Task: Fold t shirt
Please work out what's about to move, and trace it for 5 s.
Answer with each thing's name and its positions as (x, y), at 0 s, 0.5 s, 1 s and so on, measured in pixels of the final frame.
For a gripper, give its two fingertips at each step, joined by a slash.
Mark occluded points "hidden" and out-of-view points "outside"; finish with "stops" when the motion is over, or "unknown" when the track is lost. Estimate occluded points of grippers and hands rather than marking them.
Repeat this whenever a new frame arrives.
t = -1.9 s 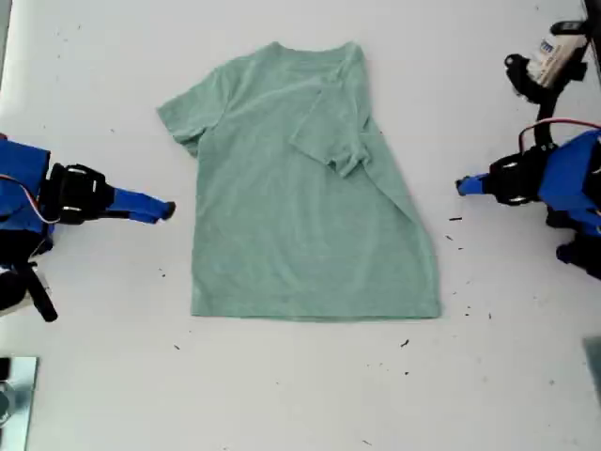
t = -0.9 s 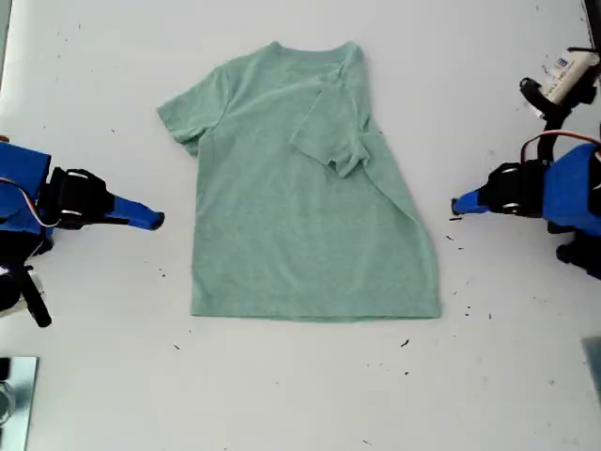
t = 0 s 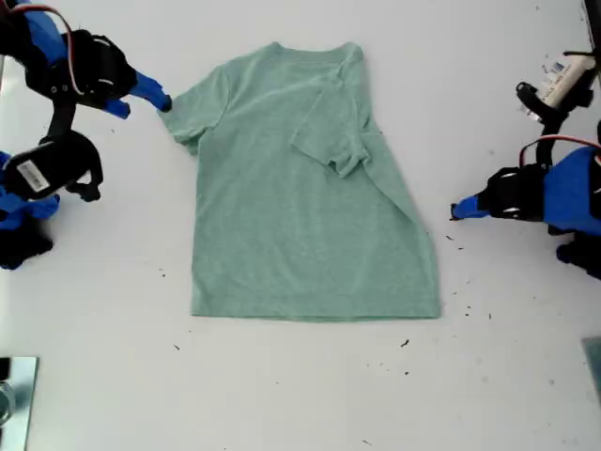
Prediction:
green t-shirt: (299, 192) (299, 192) (300, 192) (302, 193) (303, 193) (304, 193) (304, 193) (304, 193) (304, 193) (307, 193) (326, 201)
robot's left gripper: (144, 111)/(168, 107) (167, 124)/(190, 122) (178, 116)/(179, 116) (226, 98)/(226, 98) (306, 140)/(323, 144) (234, 116)/(239, 116) (160, 215)/(160, 215) stops
robot's right gripper: (463, 212)/(461, 212) (463, 213)/(461, 212) (463, 214)/(461, 214) (463, 214)/(461, 214) (463, 215)/(461, 215) (463, 215)/(461, 215) (461, 215)/(459, 215) (457, 221)/(453, 222) (445, 235)/(404, 248) (437, 260)/(422, 264) (452, 257)/(452, 257)

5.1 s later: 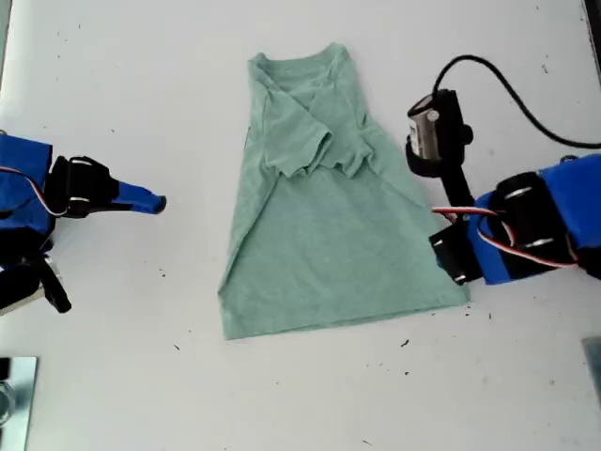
green t-shirt: (332, 204) (317, 204) (309, 204) (309, 204) (309, 204) (309, 204) (309, 204) (287, 207) (291, 207) (301, 207) (302, 208)
robot's left gripper: (160, 214)/(160, 214) (160, 214)/(160, 214) (160, 214)/(160, 214) (160, 214)/(160, 214) (160, 216)/(160, 216) (166, 260)/(173, 261) (207, 277)/(236, 282) (195, 270)/(196, 270) (221, 272)/(222, 272) (301, 286)/(316, 290) (241, 253)/(268, 259)
robot's right gripper: (450, 255)/(450, 255) (383, 266)/(383, 266) (354, 279)/(330, 292) (425, 242)/(412, 249) (470, 226)/(468, 227) stops

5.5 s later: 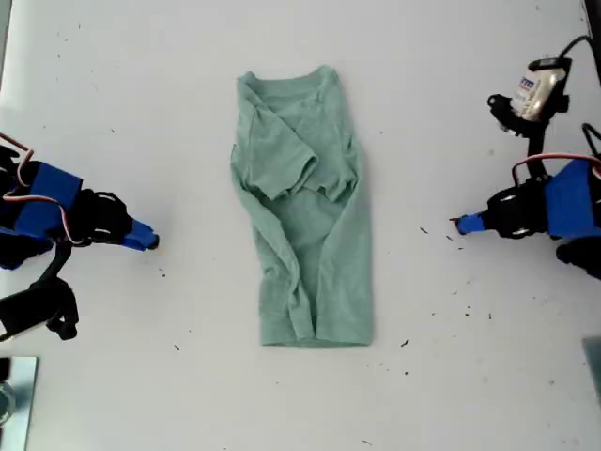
green t-shirt: (304, 209) (304, 209) (304, 209) (306, 223) (311, 252) (310, 281) (310, 224) (308, 210) (305, 204) stops
robot's left gripper: (152, 246)/(154, 245) (211, 288)/(240, 295) (252, 316)/(283, 328) (268, 325)/(271, 326) (273, 364)/(274, 365) (270, 416)/(270, 417) (295, 295)/(296, 295) (292, 231)/(318, 238) (230, 137)/(263, 122) (182, 167)/(197, 159) (159, 217)/(160, 216)
robot's right gripper: (469, 224)/(467, 224) (447, 254)/(413, 266) (382, 292)/(346, 308) (366, 311)/(360, 314) (368, 350)/(367, 351) (372, 374)/(370, 376) (358, 229)/(357, 230) (360, 193)/(326, 209) (355, 111)/(318, 121) (430, 129)/(417, 132) (468, 203)/(466, 203)

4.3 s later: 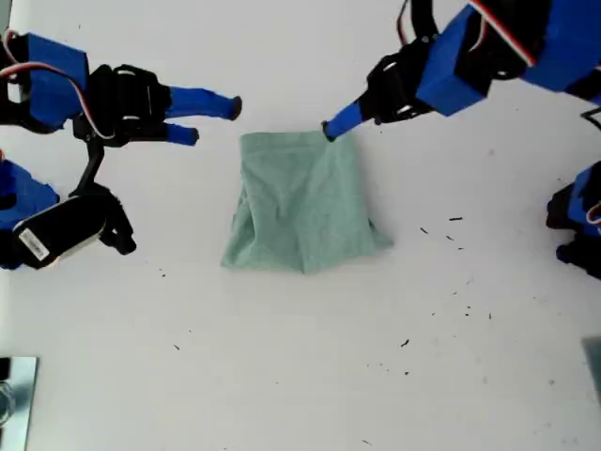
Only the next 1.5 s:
robot's left gripper: (208, 139)/(238, 124) (160, 207)/(161, 207) (159, 230)/(165, 227) (157, 237)/(164, 234)
robot's right gripper: (374, 115)/(341, 123) (469, 178)/(466, 179) (464, 201)/(462, 201) (463, 200)/(461, 201)

